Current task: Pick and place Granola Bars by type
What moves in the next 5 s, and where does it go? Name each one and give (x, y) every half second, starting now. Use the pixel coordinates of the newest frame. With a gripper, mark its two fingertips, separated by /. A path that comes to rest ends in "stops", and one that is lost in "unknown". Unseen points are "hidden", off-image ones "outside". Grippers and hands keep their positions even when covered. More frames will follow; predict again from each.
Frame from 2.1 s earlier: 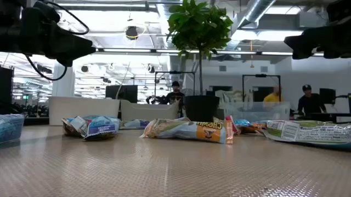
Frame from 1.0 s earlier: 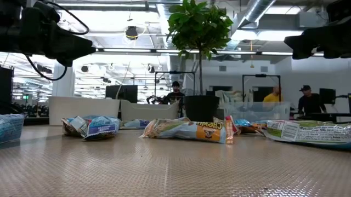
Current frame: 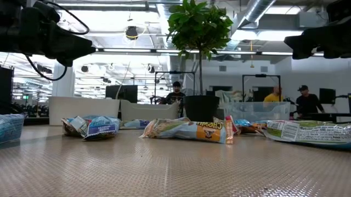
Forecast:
blue and red granola bar: (94, 123) (94, 123) (94, 123) (94, 123) (94, 123) (95, 122) (95, 122) (102, 121) (129, 112) (137, 93) (143, 85)
robot's left gripper: (95, 51)/(92, 46) (96, 70)/(94, 67) (104, 90)/(105, 92) (105, 107)/(105, 113) (95, 111)/(94, 117) (87, 115)/(87, 121) (86, 120)/(85, 125) (94, 122)/(93, 123) (117, 109)/(117, 110) (133, 84)/(134, 85) (135, 80)/(136, 81)

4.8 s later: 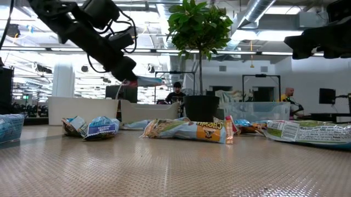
blue and purple granola bar: (136, 125) (136, 125) (136, 125) (136, 125) (136, 125) (136, 125) (136, 125) (136, 125) (136, 125) (136, 125) (145, 106)
robot's left gripper: (135, 78)/(136, 79) (136, 84)/(137, 85) (143, 87)/(145, 90) (152, 80)/(153, 83) (142, 88)/(139, 90) (137, 109)/(136, 111) (139, 117)/(136, 122) (136, 119)/(133, 124) (136, 126)/(133, 133) (134, 132)/(132, 133) (143, 112)/(142, 113)

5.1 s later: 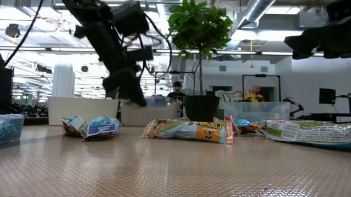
blue and purple granola bar: (147, 102) (124, 78) (95, 85) (84, 91) hidden hidden hidden hidden hidden hidden hidden
blue and brown granola bar: (8, 129) (8, 129) (8, 129) (8, 129) (8, 129) (8, 129) (8, 129) (8, 129) (8, 129) (8, 129) (32, 97)
robot's left gripper: (144, 103)/(144, 104) (120, 80)/(121, 81) (90, 86)/(90, 86) (81, 96)/(81, 97) (85, 95)/(86, 100) (98, 84)/(96, 86) (69, 73)/(53, 73) (10, 79)/outside (5, 104)/outside (11, 131)/outside (14, 124)/(12, 125)

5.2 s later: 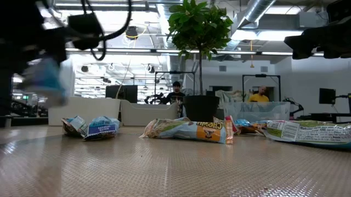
blue and brown granola bar: (44, 81) (128, 56) (112, 68) (98, 84) hidden hidden hidden hidden hidden hidden hidden
robot's left gripper: (63, 95)/(59, 96) (126, 61)/(125, 61) (109, 69)/(109, 70) (91, 89)/(91, 90) (90, 88)/(90, 91) (89, 86)/(90, 91) (112, 75)/(108, 79) (116, 69)/(102, 76) (112, 94)/(92, 103) (113, 118)/(93, 128) (118, 122)/(99, 131)

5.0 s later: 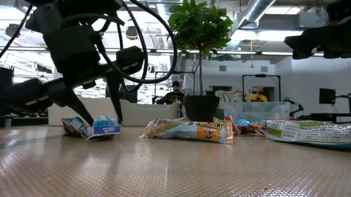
blue and purple oatmeal raisin bar: (104, 127) (111, 123) (146, 72) (119, 69) (92, 89) hidden hidden hidden hidden hidden hidden
robot's left gripper: (118, 122)/(99, 131) (110, 125)/(109, 126) (150, 72)/(149, 73) (124, 70)/(124, 70) (94, 93)/(94, 94) (97, 92)/(97, 93) (106, 87)/(106, 92) (127, 71)/(122, 76) (123, 73)/(115, 79) (127, 73)/(120, 79) (155, 78)/(149, 84)

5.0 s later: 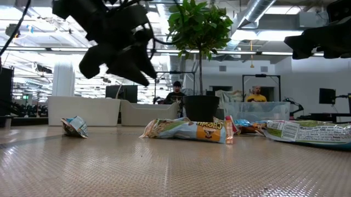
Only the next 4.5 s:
blue and orange Chewy bar: (188, 130) (188, 130) (188, 130) (188, 130) (188, 130) (187, 129) (201, 107) (224, 69) (231, 44) (231, 41)
robot's left gripper: (155, 78)/(149, 84) (172, 81)/(164, 85) (167, 104)/(156, 109) (186, 114)/(177, 121) (181, 127)/(172, 135) (179, 132)/(176, 135) (199, 118)/(199, 119) (222, 73)/(222, 73) (231, 43)/(232, 43) (230, 45)/(231, 44)
robot's right gripper: (303, 36)/(284, 41) (303, 36)/(284, 41) (303, 36)/(284, 41) (303, 36)/(284, 41) (303, 36)/(284, 41) (302, 36)/(284, 41) (302, 36)/(284, 41) (302, 9)/(285, 30) (276, 29)/(269, 45) (263, 24)/(258, 39)

